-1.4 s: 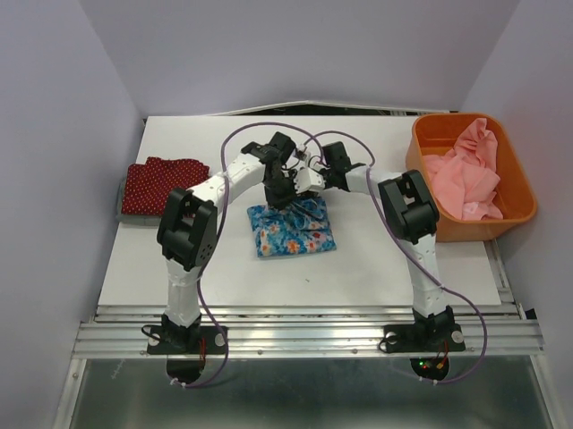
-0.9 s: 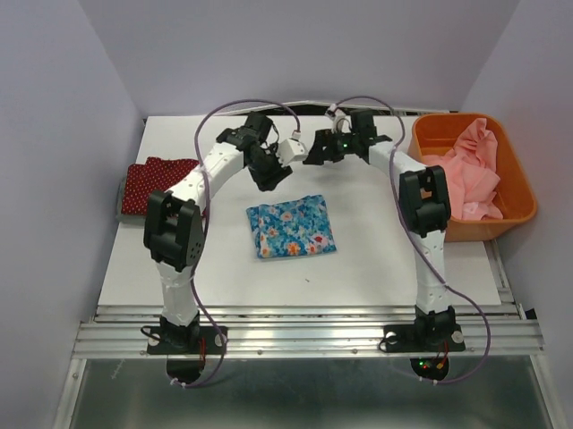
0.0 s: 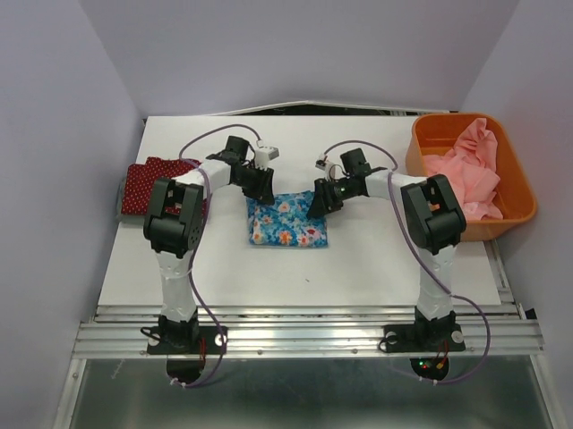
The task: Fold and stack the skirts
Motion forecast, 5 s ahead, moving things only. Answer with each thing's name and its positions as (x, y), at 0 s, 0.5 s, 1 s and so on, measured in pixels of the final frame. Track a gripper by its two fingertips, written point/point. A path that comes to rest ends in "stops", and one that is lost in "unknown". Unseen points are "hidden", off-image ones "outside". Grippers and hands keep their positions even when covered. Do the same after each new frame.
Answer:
blue floral skirt: (287, 220) (290, 211) (294, 209) (294, 209) (294, 209) (294, 209) (294, 209) (294, 209) (294, 209) (292, 208) (284, 200)
robot's left gripper: (271, 201)/(275, 203) (253, 177)/(271, 185) (207, 159)/(232, 159) (195, 176)/(222, 172) (202, 194)/(227, 189) (202, 195)/(227, 190) (203, 198)/(227, 192) (222, 219)/(242, 211) (243, 218)/(260, 211) (254, 214)/(270, 207) (265, 210)/(278, 203)
robot's right gripper: (306, 217)/(311, 216) (316, 199)/(323, 198) (259, 171)/(275, 162) (256, 205)/(270, 194) (256, 206)/(271, 194) (252, 198)/(267, 187) (253, 204)/(260, 198) (255, 200)/(255, 200) (254, 195)/(254, 195) (253, 191)/(253, 191) (254, 188)/(254, 188)

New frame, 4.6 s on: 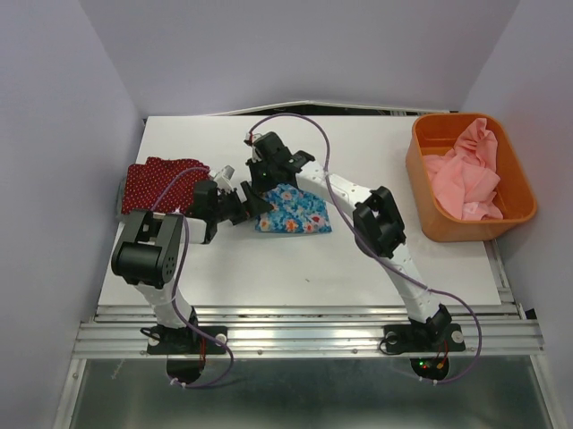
blue floral skirt: (292, 207) (282, 199) (271, 190) (246, 189) (211, 177) (191, 169) (180, 180) (174, 185) stops
robot's left gripper: (256, 213)/(272, 206) (266, 210)/(278, 203) (268, 202)/(268, 202) (230, 184)/(230, 184) (204, 172)/(204, 172) (183, 161)/(183, 161) (162, 177)/(162, 177) (151, 186)/(155, 186) (119, 160)/(141, 160) (135, 142)/(156, 144) (141, 186)/(157, 186)
robot's right gripper: (252, 191)/(252, 191) (254, 188)/(254, 188) (252, 184)/(264, 182) (282, 149)/(307, 146) (285, 160)/(310, 156) (284, 160)/(309, 156) (284, 165)/(308, 161) (284, 168)/(309, 164) (286, 169)/(310, 164) (306, 175)/(330, 170) (325, 175)/(350, 172)

